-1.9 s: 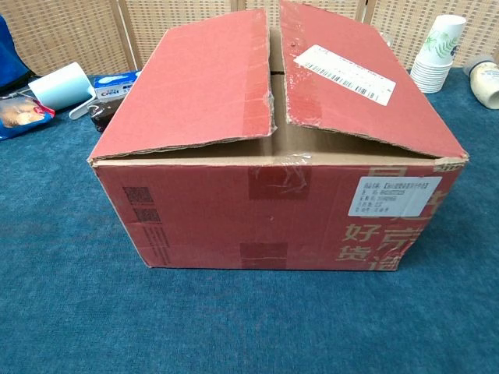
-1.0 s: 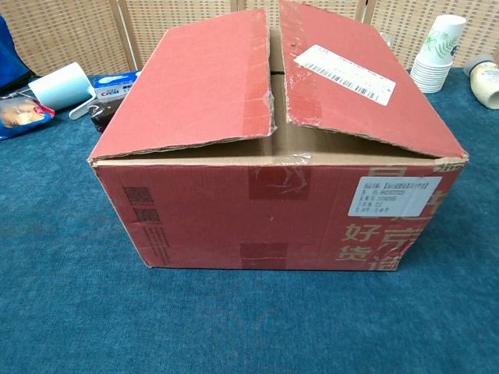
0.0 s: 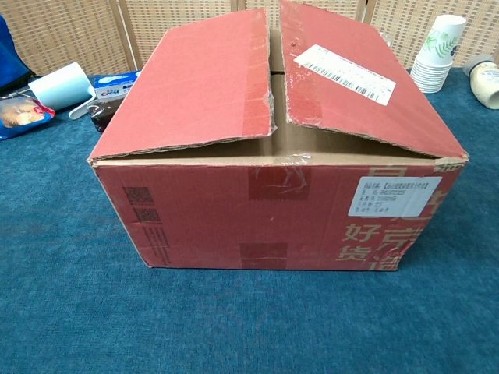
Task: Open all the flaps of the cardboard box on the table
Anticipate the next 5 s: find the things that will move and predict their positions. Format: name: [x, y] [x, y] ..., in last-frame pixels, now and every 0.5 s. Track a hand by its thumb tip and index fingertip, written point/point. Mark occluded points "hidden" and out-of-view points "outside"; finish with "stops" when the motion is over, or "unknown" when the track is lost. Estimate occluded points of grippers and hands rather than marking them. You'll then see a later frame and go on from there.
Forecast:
right robot hand: outside [462, 141]/[497, 0] [395, 144]/[403, 0] [342, 153]/[331, 0] [322, 150]/[292, 0] [304, 127]/[292, 0] [339, 47]/[363, 0] [397, 10]/[437, 0] [437, 2]/[483, 0] [464, 4]/[497, 0] outside

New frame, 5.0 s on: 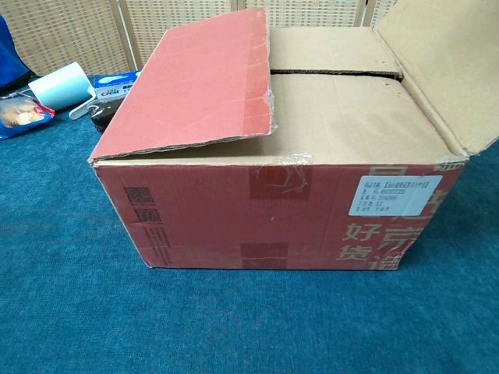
left robot hand: outside outside outside outside outside [96, 26]/[148, 0] [209, 25]/[261, 0] [282, 84]/[334, 47] [301, 93]/[345, 57] [322, 107]/[361, 72] [342, 121]/[379, 87]

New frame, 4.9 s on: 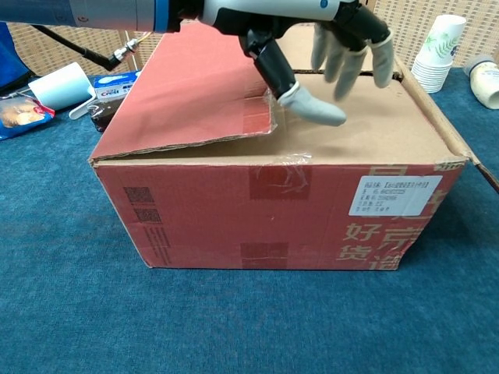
left robot hand: [343, 119]/[382, 84] [338, 126]/[366, 97] [328, 110]/[342, 88] [300, 64]/[306, 49] [249, 42]/[255, 30] [172, 32]/[179, 20] [92, 38]/[102, 26] [39, 81]/[44, 69] [26, 91]/[35, 78] [19, 98]/[28, 89] [11, 111]/[22, 99]

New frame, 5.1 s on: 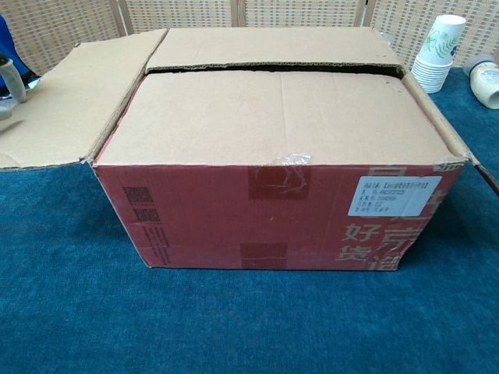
right robot hand: outside outside outside outside [429, 84]/[438, 0] [406, 81]/[408, 0] [364, 80]/[358, 0] [334, 71]/[325, 0] [326, 45]/[320, 0] [320, 14]/[320, 0] outside

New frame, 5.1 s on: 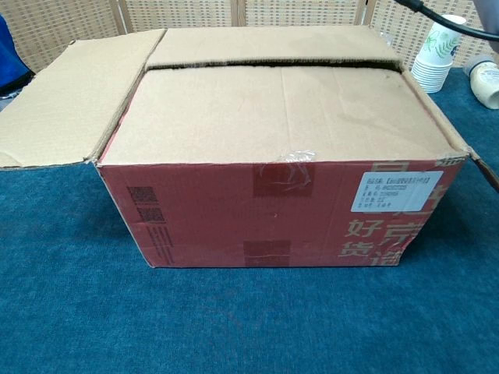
right robot hand: outside [304, 0]/[300, 0] [301, 44]/[292, 0] [300, 64]/[288, 0] [292, 10]/[285, 0] [287, 3]/[282, 0] outside outside outside outside outside

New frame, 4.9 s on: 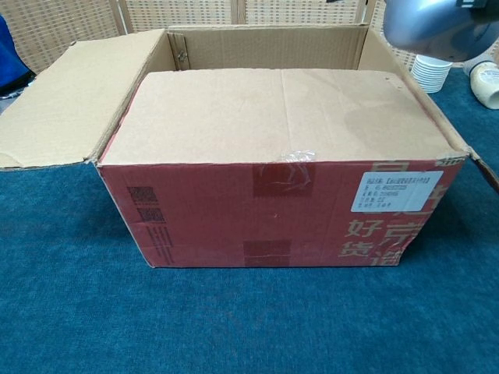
left robot hand: outside outside outside outside outside [86, 11]/[97, 0] [161, 0]/[181, 0] [187, 0]/[209, 0] [212, 9]/[235, 3] [229, 37]/[248, 27] [251, 50]/[267, 45]

